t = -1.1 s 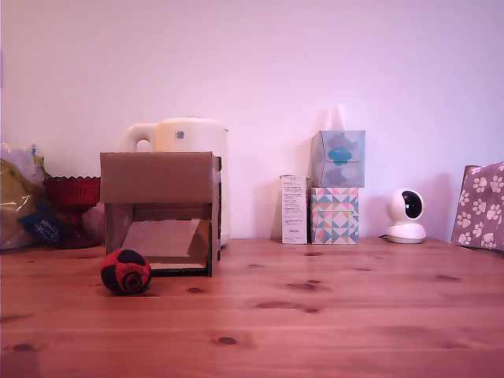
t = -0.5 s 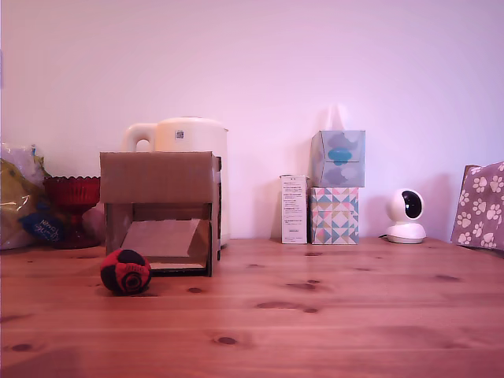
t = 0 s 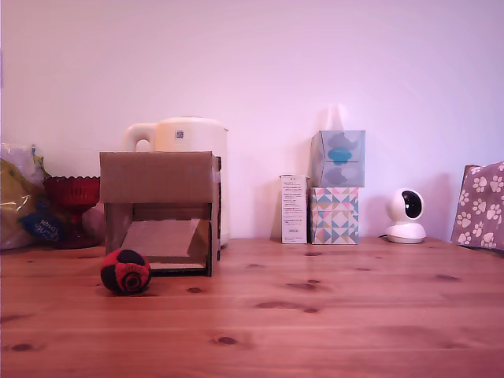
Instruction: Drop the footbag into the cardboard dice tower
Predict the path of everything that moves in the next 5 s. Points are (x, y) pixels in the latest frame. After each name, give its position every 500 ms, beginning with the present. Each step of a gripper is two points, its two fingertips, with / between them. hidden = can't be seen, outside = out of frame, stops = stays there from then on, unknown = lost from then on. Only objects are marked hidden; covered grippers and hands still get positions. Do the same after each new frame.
red and black footbag: (126, 272) (126, 272) (126, 272) (126, 272) (126, 272) (126, 258) (128, 184) (130, 111) (139, 63) (167, 116) (164, 169)
gripper: outside (35, 153)/(35, 153) (78, 191)/(80, 190) (73, 220)/(118, 209) (112, 241)/(156, 232) (121, 279)/(141, 277) (121, 183)/(133, 180) (117, 75)/(128, 71) (141, 58)/(151, 56) (169, 126)/(179, 124) (157, 134)/(189, 125)

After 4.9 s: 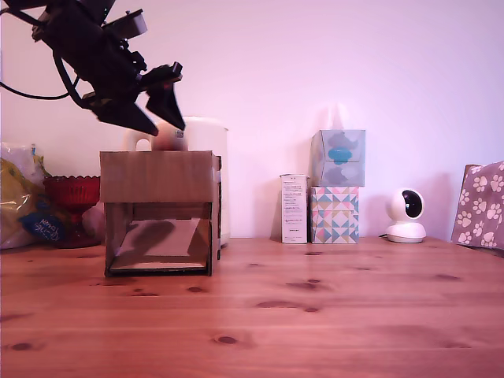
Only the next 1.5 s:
red and black footbag: (169, 143) (145, 269) stops
gripper: (162, 134)/(185, 128) (147, 101)/(169, 94) (134, 72)/(135, 72) (83, 126)/(84, 126)

